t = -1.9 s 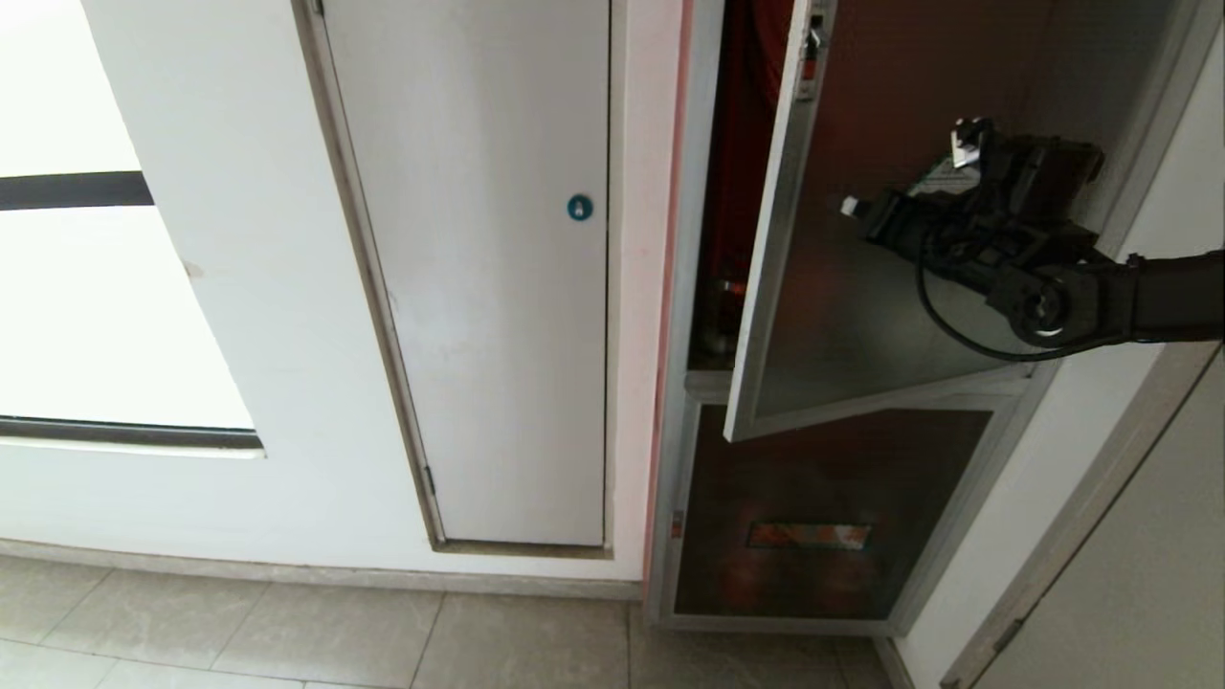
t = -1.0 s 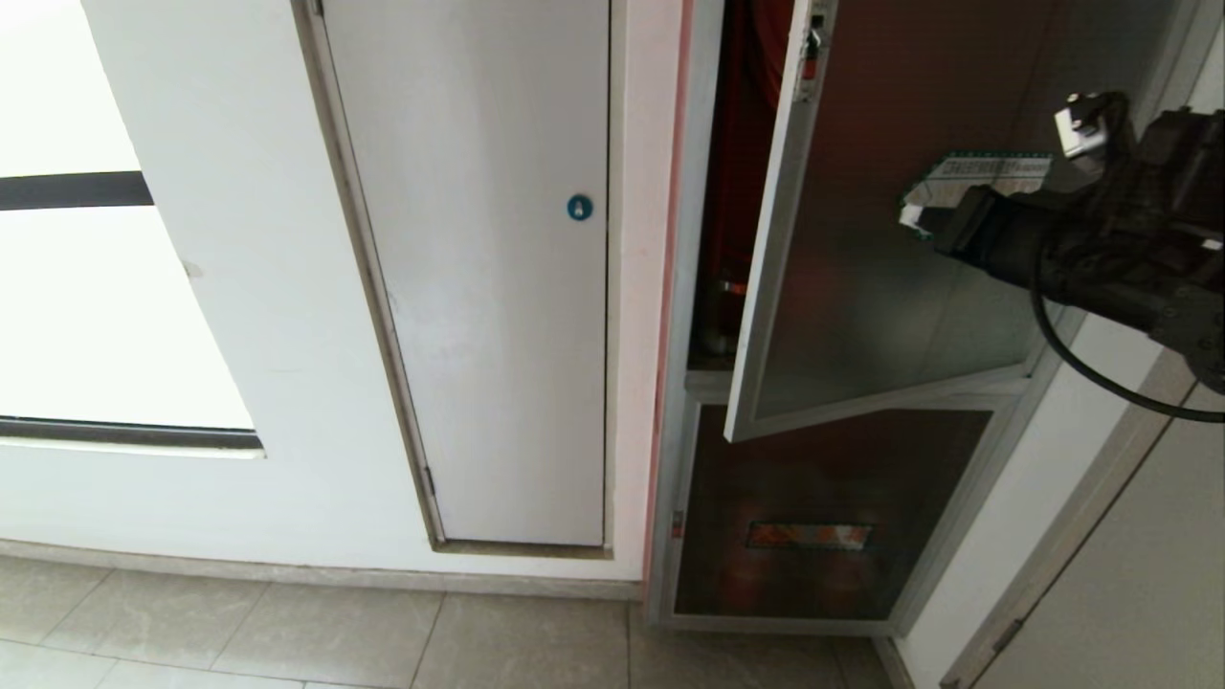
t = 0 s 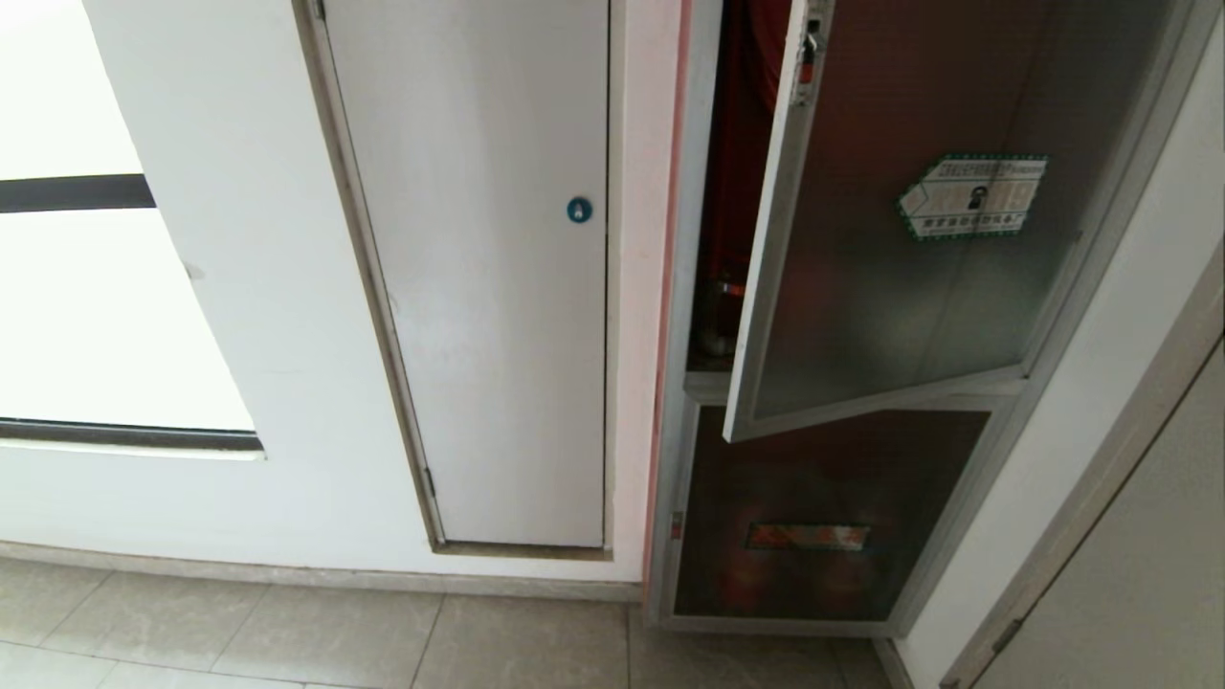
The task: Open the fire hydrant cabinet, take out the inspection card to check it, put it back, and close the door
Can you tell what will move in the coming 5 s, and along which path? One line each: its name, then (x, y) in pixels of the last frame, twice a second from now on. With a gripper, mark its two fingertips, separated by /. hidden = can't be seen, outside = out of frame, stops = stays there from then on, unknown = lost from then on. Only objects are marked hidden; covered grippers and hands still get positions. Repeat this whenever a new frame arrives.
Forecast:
frosted cabinet door with metal frame: (947, 191) (947, 191) (947, 191) (947, 191) (947, 191) (947, 191) (960, 196) (996, 228) (1038, 304) (1081, 379) (1118, 460)

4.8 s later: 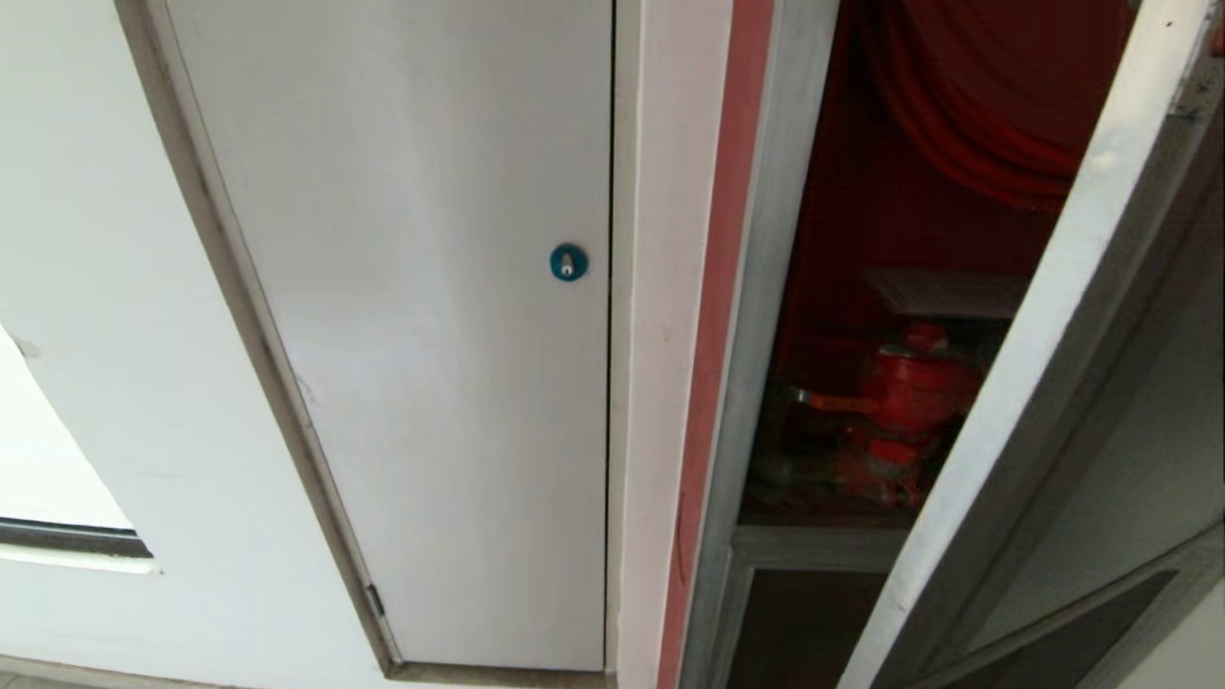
frosted cabinet door with metal frame: (1106, 425) (1136, 513) (1165, 602) (1177, 637) (1177, 637) (1177, 637) (1177, 637) (1173, 630) (1156, 597) (1118, 498) (1073, 376)
robot's right gripper: outside outside outside outside outside outside outside outside outside (1195, 361)/(1192, 359) (1019, 288)/(1020, 287)

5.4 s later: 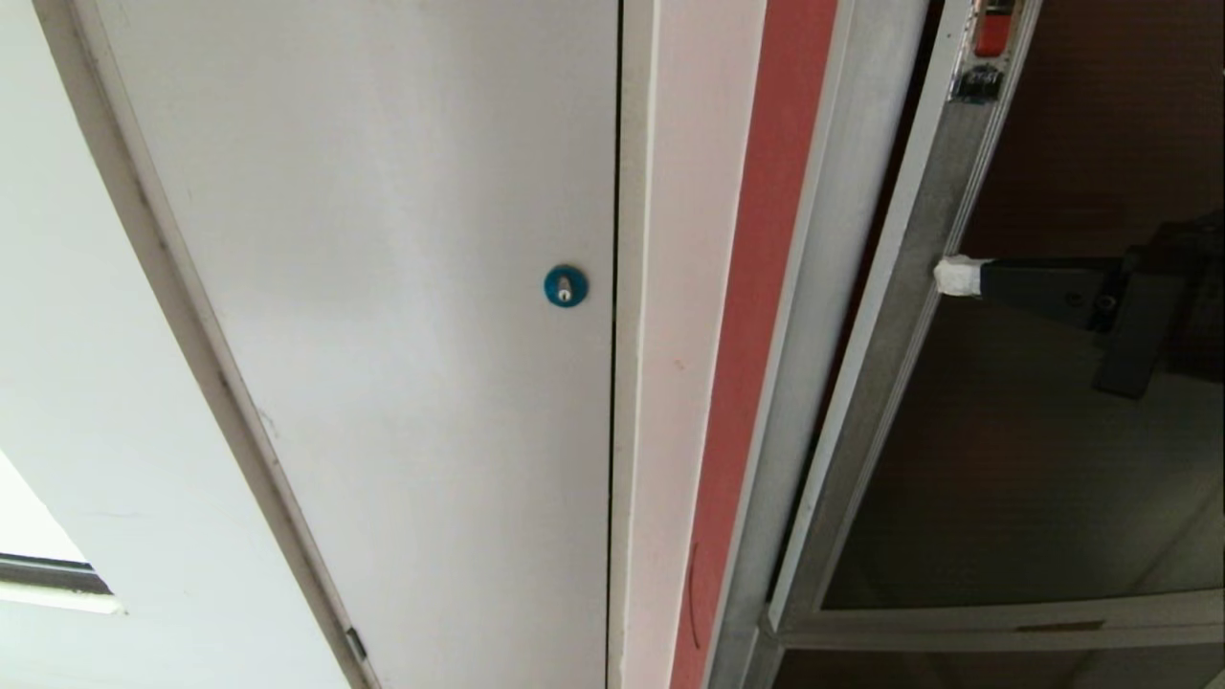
robot's right gripper: (956, 255)/(957, 254) (920, 243)/(922, 242) (918, 241)/(919, 241) (941, 228)/(943, 227) (1060, 100)/(1062, 99) outside outside outside outside outside outside

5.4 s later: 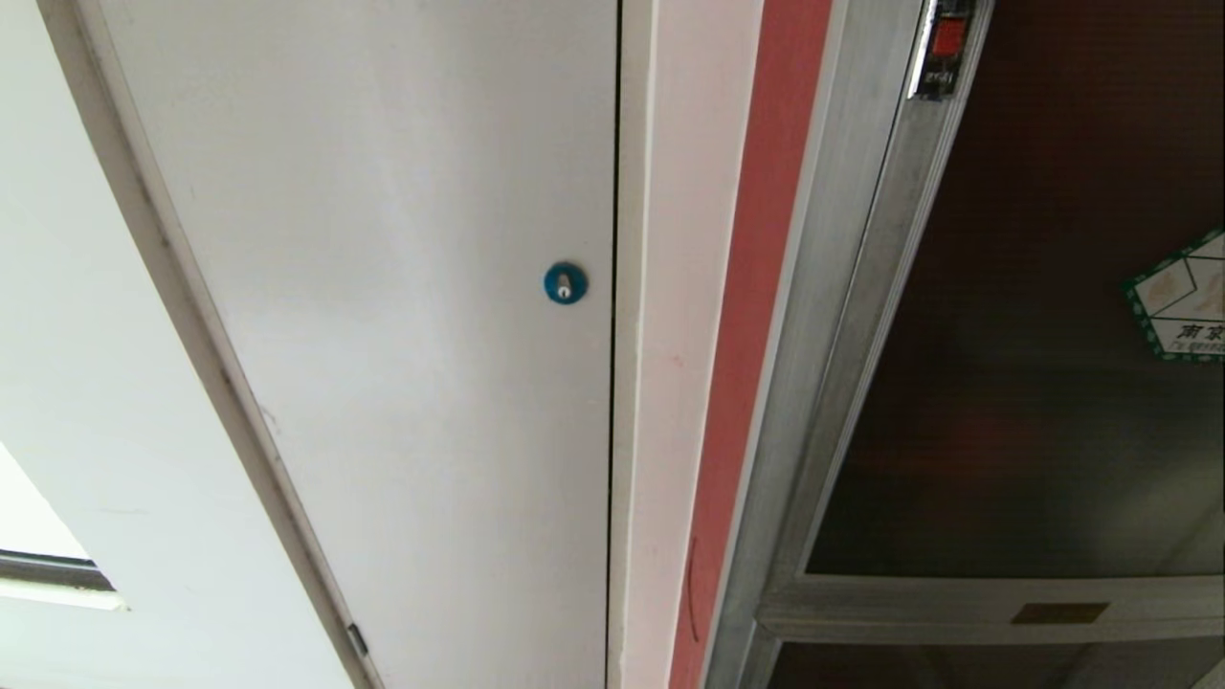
robot's right gripper: outside outside outside outside (960, 18)/(962, 18) (949, 40)/(950, 40) (945, 64)/(947, 64) (1008, 36)/(1009, 36) outside outside outside

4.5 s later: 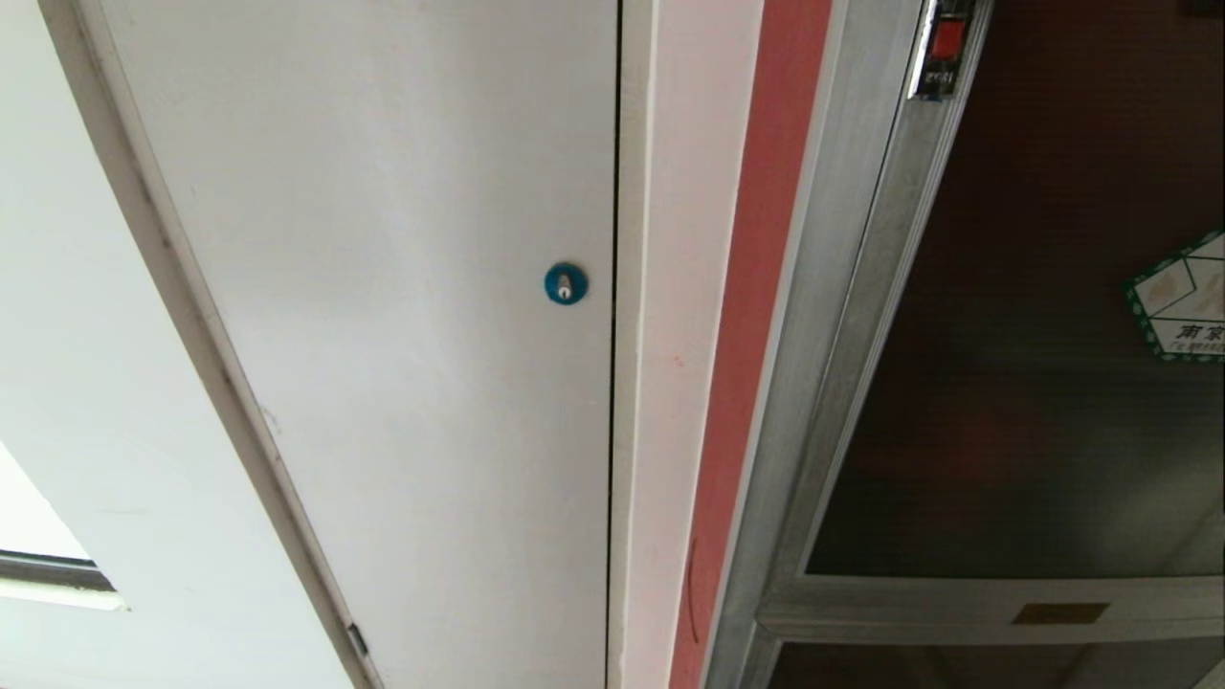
robot's right gripper: outside outside outside (957, 7)/(959, 7) (945, 23)/(946, 24) (937, 36)/(939, 36) (925, 56)/(927, 56) (925, 57)/(927, 58) (949, 33)/(950, 33) outside outside

